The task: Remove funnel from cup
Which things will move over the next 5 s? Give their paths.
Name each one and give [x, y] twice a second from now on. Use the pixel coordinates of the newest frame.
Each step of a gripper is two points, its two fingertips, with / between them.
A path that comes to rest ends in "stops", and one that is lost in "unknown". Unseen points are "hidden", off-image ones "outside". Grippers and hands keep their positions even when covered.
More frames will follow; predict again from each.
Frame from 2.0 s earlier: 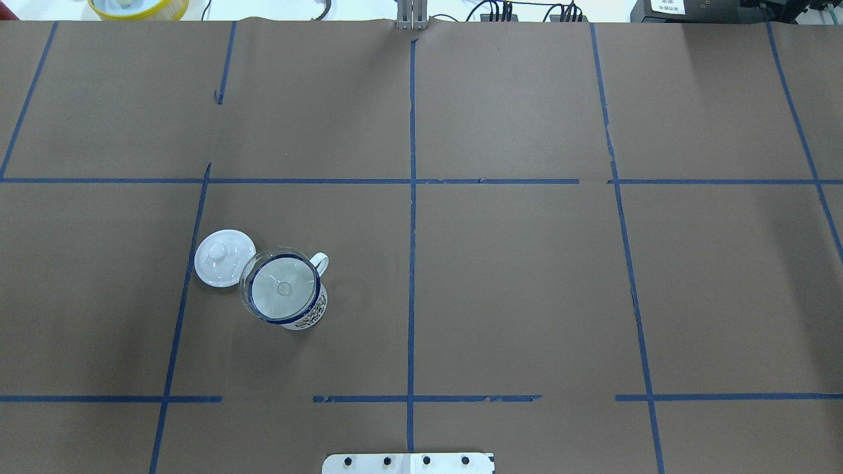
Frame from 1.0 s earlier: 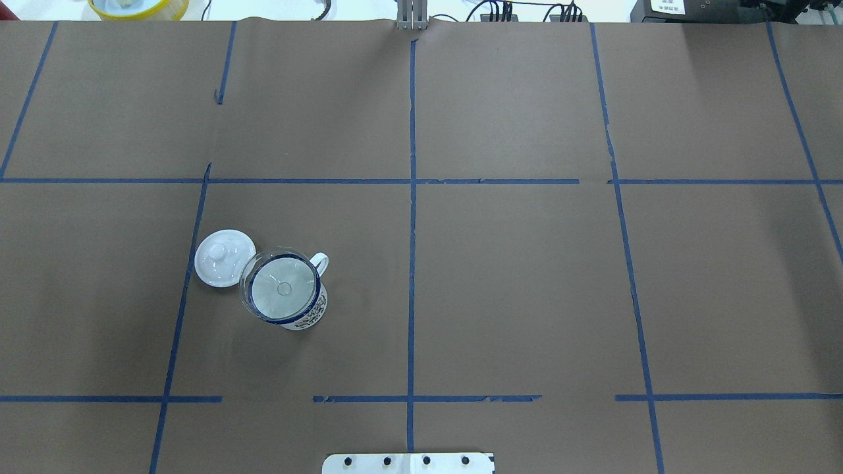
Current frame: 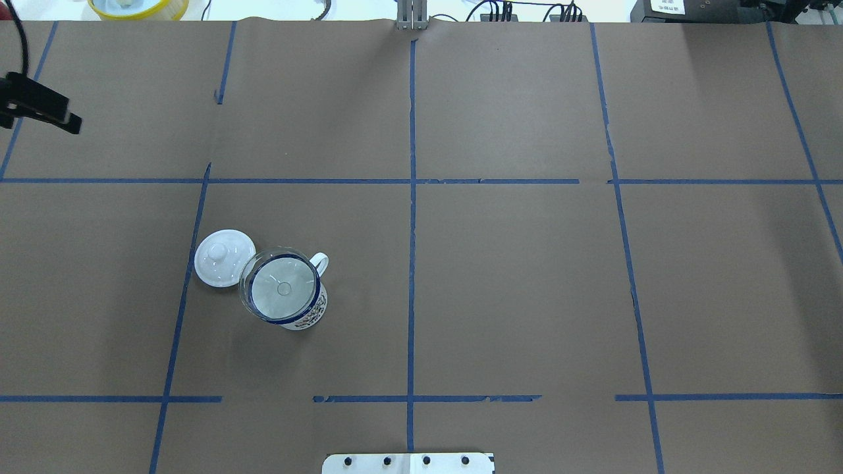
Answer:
clear glass funnel: [281, 284] [281, 284] [281, 284] [281, 284] [281, 284] [280, 283] [278, 279] [265, 263] [243, 234] [244, 161] [255, 122]
robot's left gripper: [24, 124]/[85, 130] [182, 191]/[243, 192] [255, 243]/[315, 242] [283, 262]/[338, 260] [294, 267]/[334, 264] [307, 271]/[327, 270] [315, 274]/[318, 274] [306, 264]/[309, 264] [280, 215]/[283, 215] [275, 134]/[278, 132] [276, 76]/[278, 74]

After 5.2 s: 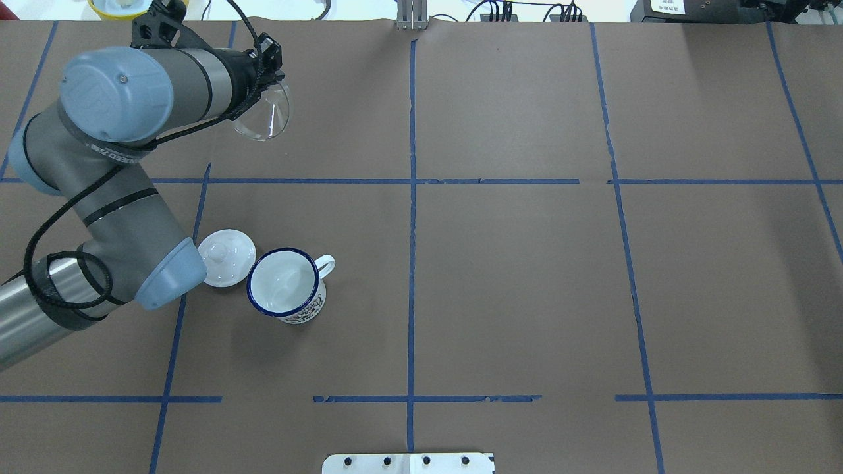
clear glass funnel: [261, 112] [268, 91] [278, 111] [287, 121] stops
robot's left gripper: [274, 66]/[275, 64] [273, 59]/[274, 57] [289, 86]/[290, 84] [293, 107]/[300, 94] [284, 126]/[313, 93] [241, 151]/[282, 129] [198, 162]/[248, 155] [196, 212]/[246, 211] [198, 246]/[246, 245] [202, 255]/[243, 255] [205, 255]/[242, 255]

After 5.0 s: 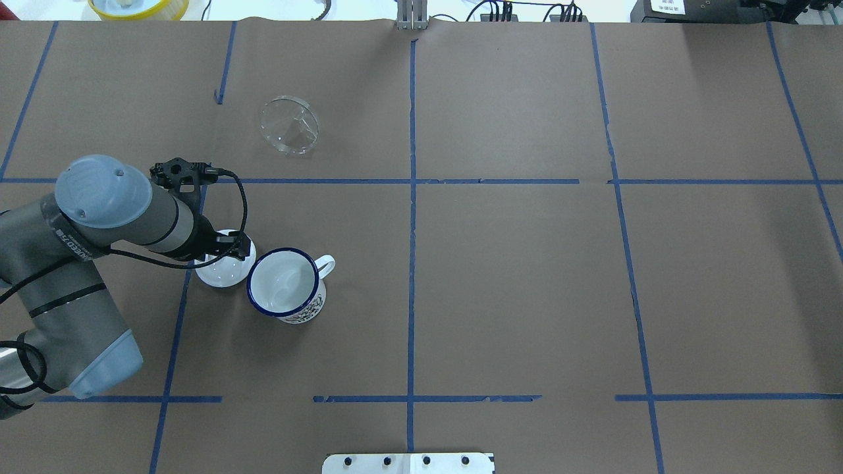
white round lid: [225, 258] [225, 258] [225, 258] [225, 258] [225, 258] [221, 252] [204, 225] [194, 206] [216, 217] [269, 269] [274, 272]
robot's left gripper: [205, 255]/[242, 255] [207, 255]/[240, 255] [203, 249]/[235, 249] [204, 248]/[234, 248] [207, 248]/[233, 248] [208, 248]/[231, 248] [203, 236]/[223, 236] [170, 185]/[194, 184] [221, 228]/[245, 224] [253, 257]/[276, 252] [258, 258]/[281, 254]

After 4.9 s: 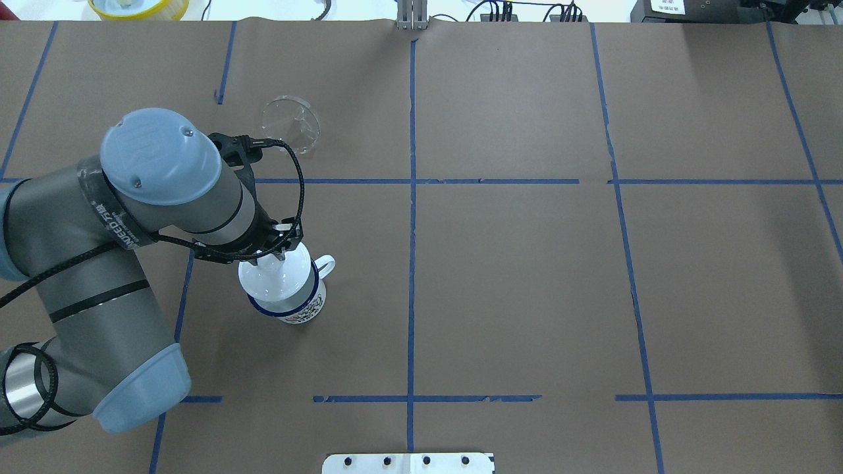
robot's left gripper: [258, 258]/[280, 254] [261, 264]/[283, 260] [261, 265]/[283, 261] [261, 266]/[283, 262] [250, 269]/[294, 262] [245, 266]/[304, 256] [239, 193]/[296, 188] [110, 88]/[168, 95] outside outside outside

